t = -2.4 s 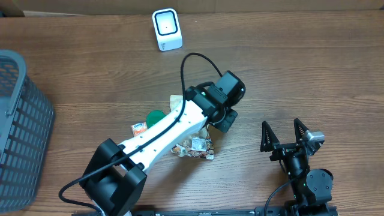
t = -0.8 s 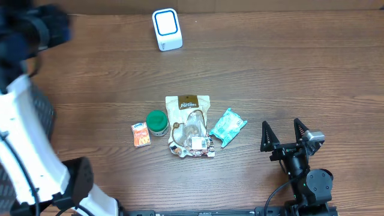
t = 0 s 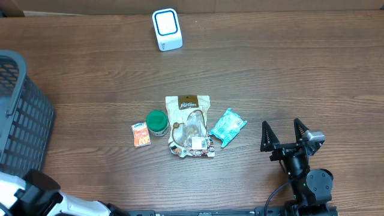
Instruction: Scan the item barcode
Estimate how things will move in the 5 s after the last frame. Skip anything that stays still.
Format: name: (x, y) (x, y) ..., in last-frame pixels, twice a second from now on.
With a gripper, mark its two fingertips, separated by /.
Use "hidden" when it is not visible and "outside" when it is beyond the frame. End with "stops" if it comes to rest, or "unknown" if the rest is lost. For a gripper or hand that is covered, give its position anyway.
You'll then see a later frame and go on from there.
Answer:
robot's left gripper: outside outside outside outside outside outside outside outside outside/(5, 120) (5, 141)/(15, 132) (12, 138)/(12, 137)

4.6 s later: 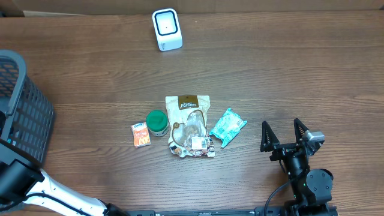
small teal tissue pack: hidden hidden hidden (37, 62) (121, 70) (178, 95) (212, 109) (239, 113) (255, 114) (270, 114) (274, 115)
robot's left gripper: (9, 137)/(10, 136) (6, 131)/(6, 131) outside (39, 51)/(39, 51) (131, 65)/(131, 65) (185, 95)/(185, 95) (212, 105)/(212, 105) (240, 112)/(240, 112) (239, 112)/(255, 113) (188, 82)/(207, 82) (79, 76)/(114, 65)

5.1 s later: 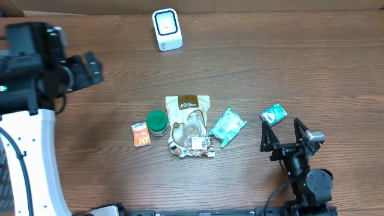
robot's left gripper: (62, 80)/(98, 67) (44, 86)/(80, 78) (38, 81)/(74, 74) (33, 77)/(68, 71) (41, 75)/(75, 68) stops
robot's right gripper: (265, 124)/(293, 120) (265, 124)/(293, 120) (265, 124)/(293, 120) (265, 124)/(293, 120) (265, 124)/(293, 120) (265, 124)/(293, 120) (270, 116)/(301, 111) (268, 98)/(301, 99) (263, 103)/(287, 112) (279, 110)/(296, 125) (274, 114)/(286, 125)

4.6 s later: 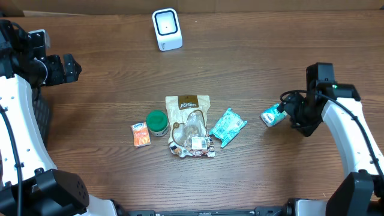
small teal tissue pack: (274, 115) (274, 115) (274, 115) (273, 115) (273, 116) (273, 116) (273, 121) (277, 123) (276, 128) (274, 128) (286, 121)
robot's right gripper: (279, 113)/(295, 127) (274, 115)/(286, 127) (273, 118)/(281, 127) (271, 121)/(279, 130) (272, 124)/(276, 128) (274, 124)/(274, 124) (279, 121)/(279, 121) (283, 126)/(283, 126) (282, 132)/(282, 132) (280, 130)/(280, 130) (293, 120)/(293, 120)

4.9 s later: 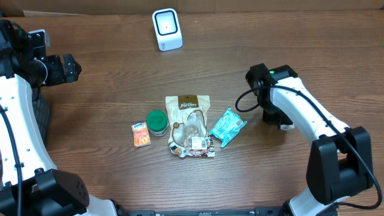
small teal tissue pack: (286, 121) hidden hidden hidden (287, 107) hidden hidden (281, 113) (265, 119) (239, 114) (247, 112)
robot's right gripper: (291, 122)/(291, 122) (293, 107)/(293, 107) (291, 99)/(291, 99) (292, 107)/(292, 106) (269, 113)/(275, 109) (269, 113)/(278, 109) (277, 110)/(287, 107) (283, 112)/(284, 112) (262, 118)/(263, 118) (232, 109)/(233, 109) (248, 110)/(249, 110)

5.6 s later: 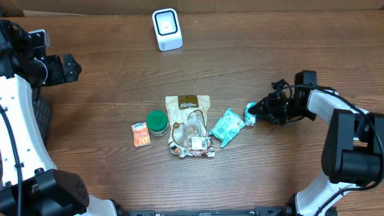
small teal tissue pack: (251, 114) (254, 114) (257, 113) (257, 114) (257, 113) (256, 110) (256, 108) stops
robot's right gripper: (250, 112)/(252, 114) (257, 100)/(260, 102) (255, 111)/(265, 112) (265, 110)/(266, 110) (258, 128)/(258, 128) (260, 125)/(260, 125) (262, 120)/(262, 121) (258, 112)/(263, 115) (260, 96)/(268, 99) (259, 105)/(266, 109) (256, 111)/(262, 113)

